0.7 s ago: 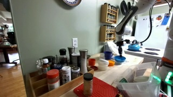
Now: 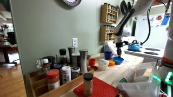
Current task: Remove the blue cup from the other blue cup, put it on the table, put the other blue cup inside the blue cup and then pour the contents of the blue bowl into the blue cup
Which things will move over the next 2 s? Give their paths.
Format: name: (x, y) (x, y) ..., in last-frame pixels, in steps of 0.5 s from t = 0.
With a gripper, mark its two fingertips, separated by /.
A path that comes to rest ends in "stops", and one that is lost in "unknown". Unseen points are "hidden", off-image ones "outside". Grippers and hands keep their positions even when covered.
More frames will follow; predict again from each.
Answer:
gripper: (120, 58)/(120, 58) (119, 59)/(118, 59) (118, 55)/(116, 55) (117, 48)/(115, 49) (116, 45)/(115, 46)

